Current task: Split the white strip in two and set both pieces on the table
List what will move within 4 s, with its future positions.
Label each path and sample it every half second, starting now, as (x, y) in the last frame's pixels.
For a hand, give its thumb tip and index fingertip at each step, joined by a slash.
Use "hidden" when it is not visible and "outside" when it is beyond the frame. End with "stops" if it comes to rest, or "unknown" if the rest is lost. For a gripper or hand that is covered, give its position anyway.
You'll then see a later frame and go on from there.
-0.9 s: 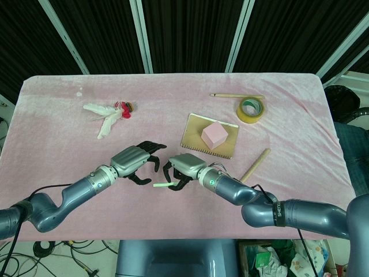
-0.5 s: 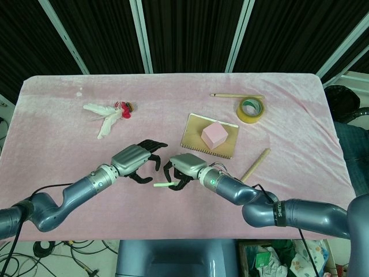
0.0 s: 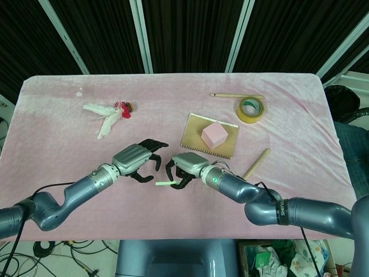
white strip: (168, 183) (167, 184) (171, 183) (187, 180) (194, 178) (197, 178) (198, 175) stops
small pale green paper strip: (164, 184) (164, 184) (158, 177) (140, 172) (131, 174) (141, 177) (145, 177) stops
pink cube: (214, 135) (214, 135) (214, 135) (214, 135) (214, 135) (214, 135) (214, 135) (221, 130) (228, 126)
left robot hand: (153, 177)/(157, 170) (156, 175)/(156, 172) (154, 175)/(153, 172) (136, 173)/(135, 170) (127, 175)/(127, 173) (138, 177)/(138, 175) (137, 182)/(149, 149) (116, 166)/(126, 125) (59, 188)/(59, 143)
right robot hand: (171, 185)/(172, 180) (171, 187)/(172, 182) (175, 187)/(175, 181) (190, 183)/(191, 178) (197, 181)/(198, 177) (200, 181)/(201, 176) (208, 185)/(204, 173) (243, 167)/(236, 132) (289, 178)/(291, 138)

